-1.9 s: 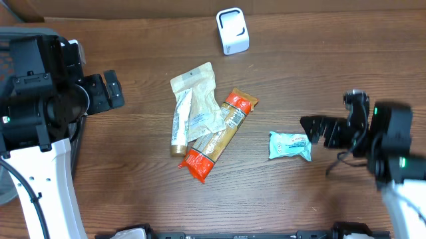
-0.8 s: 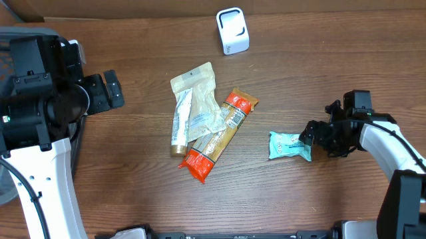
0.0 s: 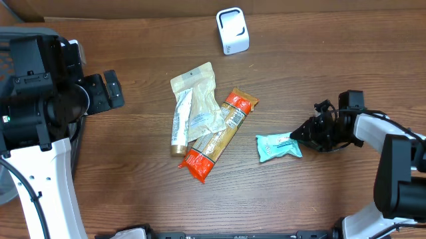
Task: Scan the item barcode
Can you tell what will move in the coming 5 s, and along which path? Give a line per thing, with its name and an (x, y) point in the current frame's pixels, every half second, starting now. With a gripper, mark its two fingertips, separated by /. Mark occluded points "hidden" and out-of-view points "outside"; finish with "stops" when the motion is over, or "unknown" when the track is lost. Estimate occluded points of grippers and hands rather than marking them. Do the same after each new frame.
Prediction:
teal wipes packet: (278, 147) (280, 138) (295, 126) (294, 130) (293, 131) (282, 128) (272, 126) (264, 126) (266, 137) (268, 143) (268, 143)
robot's right gripper: (292, 141)/(296, 143) (298, 137)/(298, 137) (309, 119)/(309, 119) (283, 122)/(301, 114) (276, 136)/(292, 125) (278, 133)/(295, 121) (287, 125)/(287, 125) (257, 107)/(257, 107) (262, 123)/(262, 123) (292, 124)/(304, 129) (263, 119)/(276, 120)

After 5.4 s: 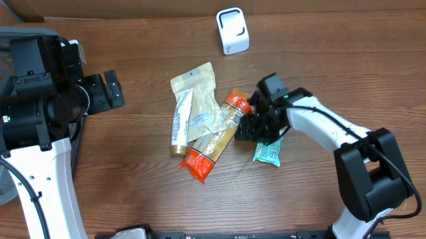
teal wipes packet: (269, 143) (286, 133) (302, 123) (309, 117) (302, 116) (295, 108) (288, 89) hidden (241, 17) (241, 16) (235, 26)
robot's right gripper: (238, 142)/(253, 143) (272, 146)/(289, 148) (300, 125)/(316, 131) (333, 108)/(352, 117) (316, 114)/(330, 118) (305, 113)/(306, 113) (298, 82)/(299, 82) (256, 13)/(256, 13) (246, 10)/(246, 10) (244, 14)/(244, 14) (238, 24)/(238, 24)

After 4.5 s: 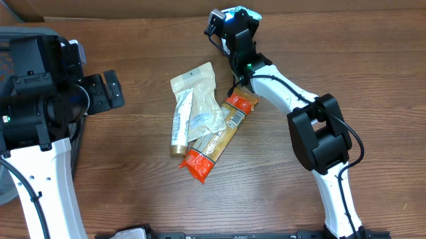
teal wipes packet: (241, 16) (235, 26) (285, 39) (340, 80) (369, 109) (373, 113) stops
orange-ended spaghetti pack: (218, 135) (218, 135) (218, 135) (218, 135) (218, 135) (218, 135) (218, 135) (218, 135) (230, 134) (249, 128) (268, 120)
robot's right gripper: (244, 14)/(244, 14) (238, 24)/(238, 24) (271, 28)/(271, 28) (363, 87)/(363, 87) (381, 109)/(396, 134) (368, 71)/(389, 96) (235, 95)/(261, 99) (176, 136)/(203, 132) (194, 149)/(222, 149) (245, 125)/(273, 124) (281, 116)/(303, 109)

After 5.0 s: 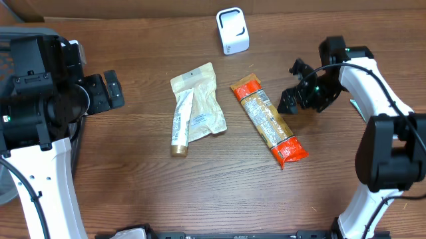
orange-ended spaghetti pack: (268, 120) (261, 121) (257, 120) (254, 118) (252, 117) (251, 116) (251, 116) (248, 102) (240, 68) (233, 44) (239, 28)
robot's right gripper: (281, 116)/(303, 109) (264, 134)/(280, 127) (265, 130)/(267, 130) (281, 115)/(284, 115) (251, 126)/(271, 116) (251, 117)/(278, 108) (248, 138)/(273, 128) (257, 136)/(260, 135) (246, 93)/(249, 93) (227, 63)/(229, 63) (242, 23)/(246, 21)

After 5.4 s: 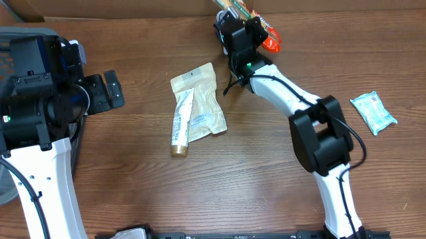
teal wipes packet: (373, 113) (373, 113) (373, 113) (373, 113) (373, 113) (373, 113) (378, 116) (386, 119) stops
orange-ended spaghetti pack: (245, 17) (257, 21) (259, 23) (243, 23) (305, 29) (356, 57) (358, 97) (358, 103) stops
beige plastic pouch: (199, 102) (199, 102) (199, 102) (199, 102) (199, 102) (199, 102) (199, 102) (199, 102) (199, 102) (199, 102) (232, 99)
robot's right gripper: (257, 24)/(259, 21) (272, 28)/(274, 25) (274, 30)/(276, 27) (257, 32)/(258, 29) (266, 48)/(270, 44) (357, 75)/(361, 78) (338, 102)/(353, 115) (328, 65)/(349, 75) (225, 88)/(245, 84) (198, 111)/(207, 108) (223, 101)/(223, 101)

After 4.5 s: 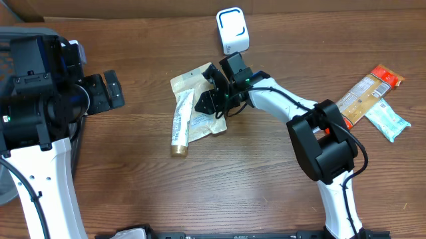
beige plastic pouch: (199, 102) (232, 99) (259, 97) (265, 104) (270, 116) (270, 117) (268, 120) (272, 97) (272, 81) (271, 78) (258, 90)
robot's right gripper: (198, 111)/(207, 108) (223, 101)/(223, 101) (266, 109)/(269, 108) (249, 123)/(260, 113) (231, 116)/(256, 103) (225, 131)/(247, 122) (249, 154)/(274, 145) (287, 125)/(313, 118) (281, 97)/(309, 94) (268, 66)/(285, 73) (253, 84)/(270, 93)

